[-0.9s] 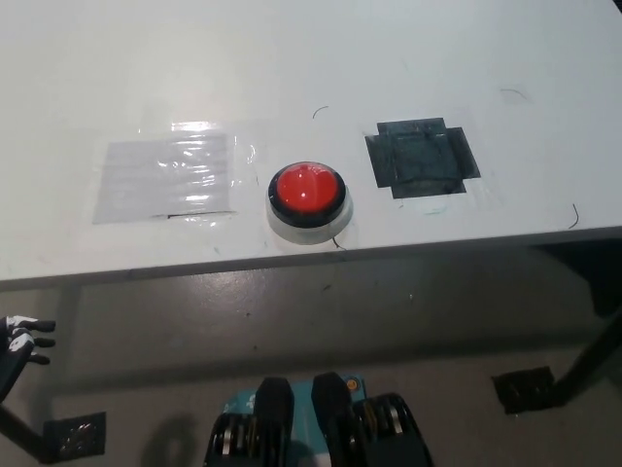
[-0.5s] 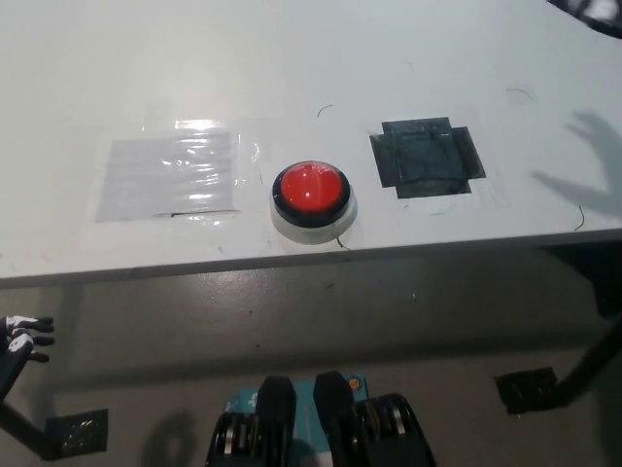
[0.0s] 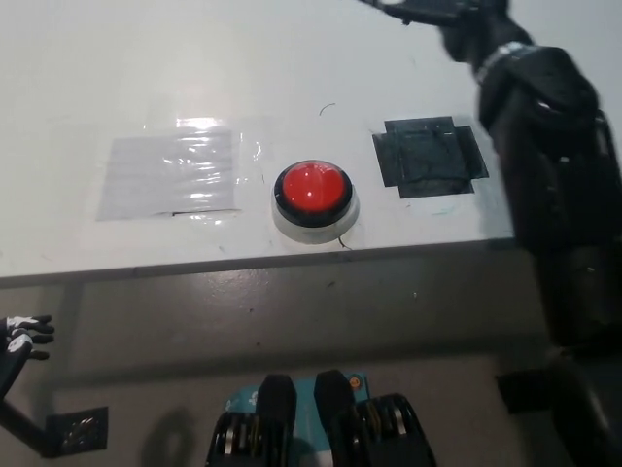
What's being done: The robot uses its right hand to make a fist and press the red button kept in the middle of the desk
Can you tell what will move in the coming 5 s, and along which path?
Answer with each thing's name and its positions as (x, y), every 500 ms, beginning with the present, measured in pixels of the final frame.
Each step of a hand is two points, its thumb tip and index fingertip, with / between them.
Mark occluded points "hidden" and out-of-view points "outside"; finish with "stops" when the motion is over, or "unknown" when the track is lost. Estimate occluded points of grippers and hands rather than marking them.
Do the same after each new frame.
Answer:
left robot hand: (51, 339)/(52, 329) (54, 334)/(56, 326) (59, 326)/(61, 317) (61, 319)/(62, 308) (58, 301)/(59, 292) (60, 302)/(61, 288) (61, 305)/(62, 289) (59, 316)/(60, 301) (57, 322)/(57, 309) stops
right robot hand: (348, 0)/(378, 0) (238, 13)/(271, 0) (242, 116)/(272, 91) (274, 152)/(301, 127) (277, 155)/(304, 131) (280, 165)/(308, 142) (277, 163)/(301, 133) (292, 77)/(312, 51) (418, 0)/(446, 0) (539, 27)/(571, 19) (609, 154)/(620, 118)

